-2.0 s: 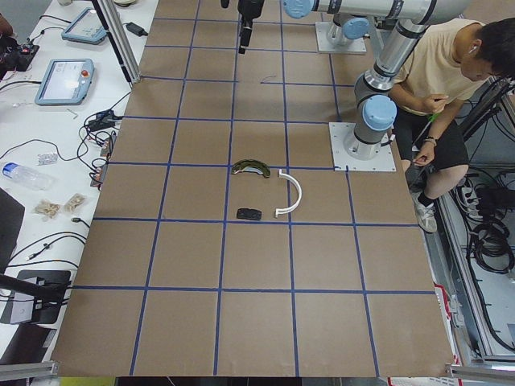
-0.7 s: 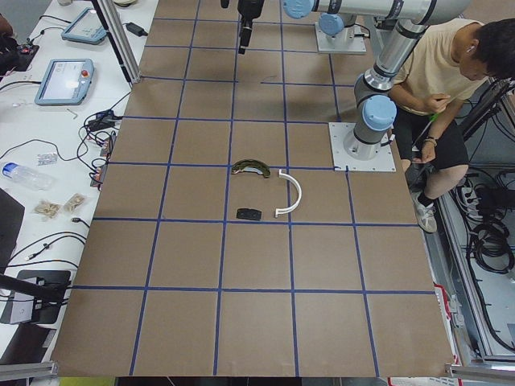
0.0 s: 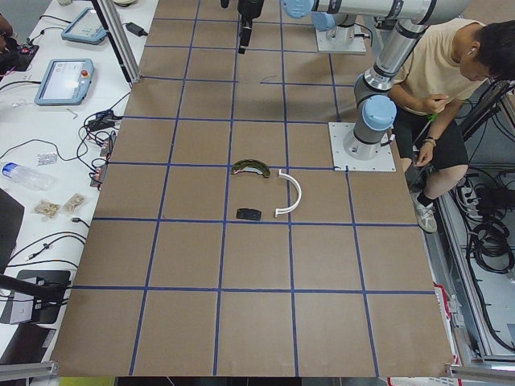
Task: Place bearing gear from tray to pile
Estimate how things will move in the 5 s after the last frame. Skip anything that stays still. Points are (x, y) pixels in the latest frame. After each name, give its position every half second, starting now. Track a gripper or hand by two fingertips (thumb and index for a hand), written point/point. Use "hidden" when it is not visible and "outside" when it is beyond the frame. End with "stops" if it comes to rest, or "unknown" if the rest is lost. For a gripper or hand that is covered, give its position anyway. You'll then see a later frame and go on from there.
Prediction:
small black bearing gear: hidden hidden hidden hidden hidden hidden hidden hidden (233, 34) (240, 63) (246, 87)
hand on the right: (448, 96)/(444, 104) (449, 84)/(445, 92) (450, 84)/(445, 92) (450, 86)/(444, 95) (448, 86)/(444, 94) (447, 86)/(443, 94) (446, 90)/(443, 98) (445, 95)/(443, 103) (445, 98)/(443, 106) (445, 89)/(446, 98) (447, 82)/(449, 92)
robot's right gripper: outside outside outside outside outside outside outside (226, 5)/(225, 3) (236, 38)/(236, 35) (243, 72)/(243, 69) (248, 84)/(248, 81)

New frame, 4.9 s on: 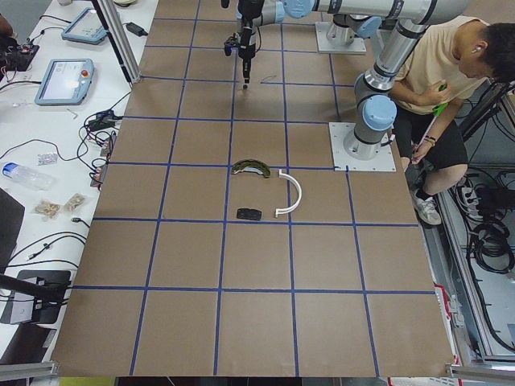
small black bearing gear: (245, 86) (246, 88) (246, 90) (246, 90) (246, 90) (246, 90) (246, 90) (246, 91) (246, 92) (243, 94) (239, 96)
hand on the right: (445, 82)/(448, 92) (454, 83)/(453, 92) (461, 84)/(457, 92) (463, 85)/(459, 93) (462, 80)/(461, 90) stops
robot's left gripper: (241, 54)/(242, 39) (241, 55)/(242, 39) (240, 57)/(240, 41) (243, 59)/(242, 44) (259, 79)/(257, 66) (257, 87)/(255, 74) (253, 95)/(251, 82) (248, 96)/(247, 83) (246, 95)/(245, 83) (245, 93)/(245, 88) (243, 92)/(242, 89)
robot's right gripper: (248, 83)/(248, 80) (240, 71)/(240, 62) (232, 25)/(234, 15) outside outside outside outside outside outside outside outside

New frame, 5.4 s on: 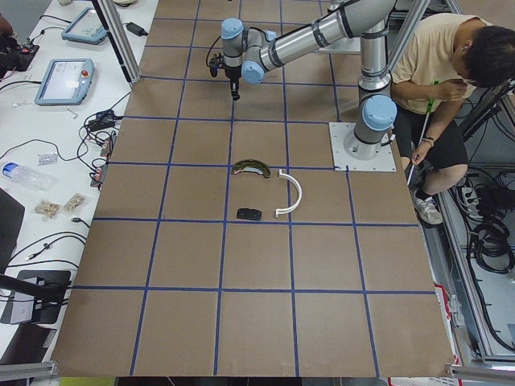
small black bearing gear: (236, 98) (234, 127) (238, 147) (242, 165) (246, 184) stops
small black bearing gear: hidden (241, 32) (240, 42) (239, 52) (238, 63) hidden hidden (247, 100) (248, 101) (241, 101) (235, 101)
hand on the right: (465, 83)/(463, 91) (468, 82)/(464, 90) (468, 83)/(465, 91) (468, 83)/(465, 91) (468, 84)/(465, 92) (469, 83)/(465, 91) (463, 77)/(460, 85) (457, 72)/(456, 80) stops
robot's left gripper: (235, 101)/(236, 97) (235, 131)/(235, 127) (237, 167)/(238, 162) (241, 179)/(242, 173) (239, 175)/(243, 157) (240, 139)/(240, 124) (242, 106)/(240, 93) (248, 102)/(246, 89) (249, 101)/(248, 92) (248, 97)/(247, 93) (236, 102)/(236, 99)
robot's right gripper: (231, 2)/outside (243, 35)/(242, 32) (246, 67)/(245, 65) (252, 87)/(252, 84) (241, 70)/(240, 59) (233, 16)/(232, 5) outside outside stops

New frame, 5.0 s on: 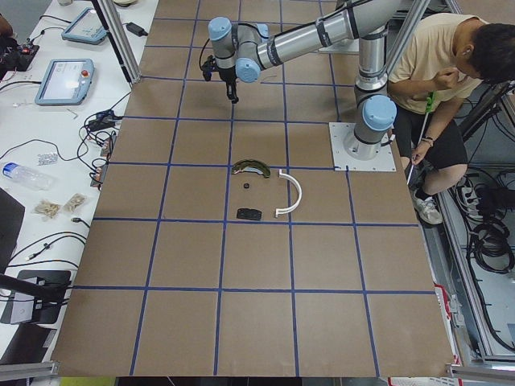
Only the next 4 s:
small black bearing gear: (234, 101) (234, 133) (234, 165) (236, 188) (240, 190) (245, 192) stops
hand on the right: (456, 69)/(455, 78) (459, 72)/(457, 80) (462, 74)/(460, 83) (464, 77)/(462, 85) (465, 77)/(463, 85) (465, 78)/(463, 86) (460, 84)/(458, 92) (440, 105)/(438, 112) (453, 84)/(453, 92)
robot's left gripper: (235, 103)/(235, 100) (231, 139)/(232, 134) (232, 176)/(234, 171) (240, 192)/(241, 186) (243, 194)/(245, 185) (235, 174)/(239, 155) (234, 105)/(236, 88) (238, 62)/(240, 47) (240, 59)/(242, 44)

